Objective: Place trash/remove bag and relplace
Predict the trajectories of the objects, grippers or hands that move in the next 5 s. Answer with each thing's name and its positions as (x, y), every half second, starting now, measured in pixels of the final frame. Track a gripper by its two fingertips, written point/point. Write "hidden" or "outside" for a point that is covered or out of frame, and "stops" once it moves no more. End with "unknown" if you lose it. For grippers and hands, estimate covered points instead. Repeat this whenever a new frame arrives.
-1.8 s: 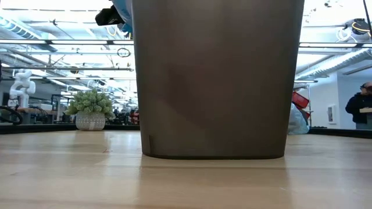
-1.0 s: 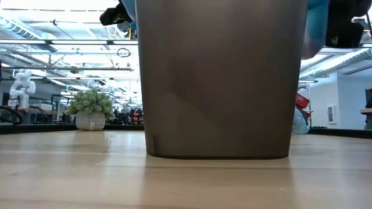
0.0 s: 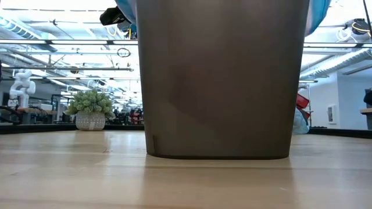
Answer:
dark gray trash bin: (221, 51) (221, 51) (221, 51) (221, 51) (221, 50) (226, 49) (230, 47) (236, 43) (244, 39) (249, 38) (253, 38)
white trash bag with blue drawstring: (223, 0) (222, 0) (223, 0) (223, 0) (224, 0) (232, 0) (241, 0) hidden hidden hidden hidden
robot's left gripper: (155, 43)/(155, 43) (154, 43)/(154, 43) (155, 43)/(155, 43) (155, 43)/(155, 43) (156, 41)/(156, 41) (160, 37)/(160, 37) (160, 47)/(160, 47) (162, 52)/(162, 52) (179, 30)/(185, 23) (175, 27)/(184, 15) (166, 42)/(175, 31)
robot's right gripper: outside outside (354, 11)/(353, 11) outside outside outside (352, 22)/(352, 22) (350, 36)/(350, 36) outside outside outside

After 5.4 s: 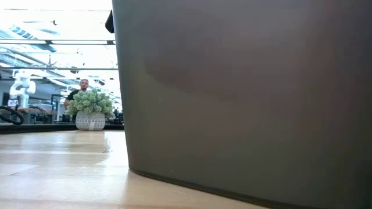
dark gray trash bin: (256, 38) (257, 38) (258, 37) (254, 35) (237, 30) (246, 29) (310, 31) (325, 32) (290, 37) (241, 45) (201, 60)
white trash bag with blue drawstring: hidden hidden hidden hidden hidden hidden hidden hidden hidden (233, 0) (201, 18)
robot's left gripper: (168, 36)/(177, 24) (173, 27)/(180, 14) (176, 19)/(176, 19) (171, 12)/(171, 12) (165, 17)/(165, 17) outside (161, 2)/outside (162, 2)/outside outside outside outside
robot's right gripper: outside outside outside (295, 30)/(295, 30) (297, 43)/(297, 43) (295, 46)/(295, 46) outside/(294, 18) outside outside (257, 17)/(257, 17) (221, 40)/(221, 40)

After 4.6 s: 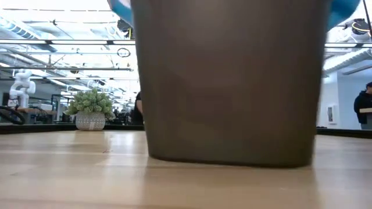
dark gray trash bin: (231, 46) (194, 64) (185, 63) (186, 57) (185, 59) (186, 60) (187, 61) (182, 60) (177, 59) (178, 59) (176, 55)
white trash bag with blue drawstring: (233, 0) (193, 23) (184, 22) (184, 17) (184, 18) (185, 19) (185, 20) (183, 19) (180, 17) (180, 15) (180, 9)
robot's left gripper: outside outside (191, 41)/(195, 37) (192, 50)/(196, 46) (188, 16)/(188, 16) (199, 53)/(199, 53) (191, 58)/(191, 58) (181, 56)/(181, 56) (189, 52)/(189, 52) (187, 85)/(187, 85) (184, 99)/(184, 99)
robot's right gripper: (248, 24)/(248, 24) (217, 41)/(217, 41) (215, 43)/(215, 43) (216, 42)/(216, 42) (216, 42)/(216, 42) (222, 45)/(222, 45) (223, 46)/(223, 46) (223, 45)/(223, 45) stops

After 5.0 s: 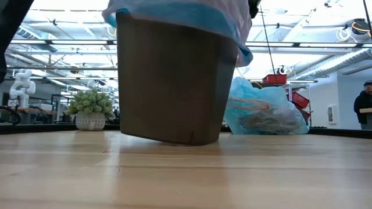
dark gray trash bin: (176, 55) (174, 53) (173, 51) (171, 49) (169, 50) (173, 52) (177, 53) stops
white trash bag with blue drawstring: (180, 9) (181, 5) (182, 2) (181, 1) (178, 3) (179, 2) stops
robot's left gripper: (184, 99)/(184, 99) (186, 64)/(190, 59) (178, 68)/(187, 57) (176, 60)/(184, 47) (168, 33)/(175, 16) outside outside outside outside (85, 10)/outside (106, 16)/(106, 16)
robot's right gripper: (222, 43)/(222, 43) (222, 42)/(222, 42) (221, 43)/(221, 43) (221, 43)/(221, 43) (220, 42)/(220, 42) (219, 40)/(219, 40) (219, 40)/(219, 40) (219, 39)/(219, 39) (218, 38)/(218, 38) (217, 34)/(217, 34) (215, 34)/(215, 34)

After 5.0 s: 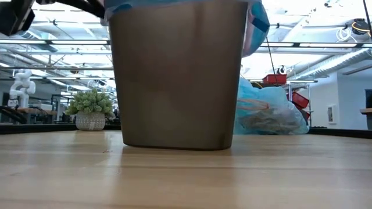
dark gray trash bin: (178, 55) (175, 55) (172, 55) stops
white trash bag with blue drawstring: (181, 0) (179, 5) (177, 10) (177, 12) (176, 10) (174, 8) (174, 10) (174, 11) (174, 13) (176, 20) (179, 27)
robot's left gripper: (106, 16)/(106, 16) (105, 42)/(105, 42) (103, 65)/(103, 65) (103, 66)/(103, 66) (102, 56)/(102, 56) (98, 38)/(98, 38) (99, 44)/(99, 44) (98, 47)/(98, 47) (97, 48)/(97, 48) (96, 51)/(96, 51) (91, 89)/(91, 89)
robot's right gripper: (215, 34)/(215, 34) (214, 48)/(214, 48) (212, 43)/(212, 44) outside (242, 19)/(246, 27) (242, 49)/(247, 60) (243, 80)/(243, 80) (258, 43)/(261, 50) (240, 64)/(244, 73) (242, 99)/(242, 99) (245, 87)/(245, 87)

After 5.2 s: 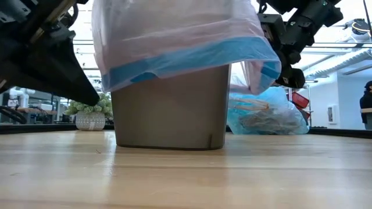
dark gray trash bin: (170, 55) (170, 55) (171, 56) (205, 69) (231, 79) (228, 80) (220, 79) (216, 78) stops
white trash bag with blue drawstring: (180, 30) (179, 31) (181, 31) (210, 45) (233, 57) (230, 58) (221, 55) (216, 55) stops
robot's left gripper: (91, 102)/(91, 102) (95, 109)/(95, 109) (99, 114)/(99, 114) (167, 112)/(167, 112) (211, 46)/(211, 46) outside outside outside (118, 46)/(118, 46) (115, 66)/(115, 66) (105, 74)/(105, 74)
robot's right gripper: (251, 92)/(251, 92) (250, 91)/(255, 97) (262, 57)/(266, 72) (269, 29)/(269, 29) (266, 18)/(266, 18) (280, 42)/(280, 42) (258, 33)/(258, 33) outside (298, 24)/(298, 24) (290, 51)/(290, 51) (286, 55)/(286, 55)

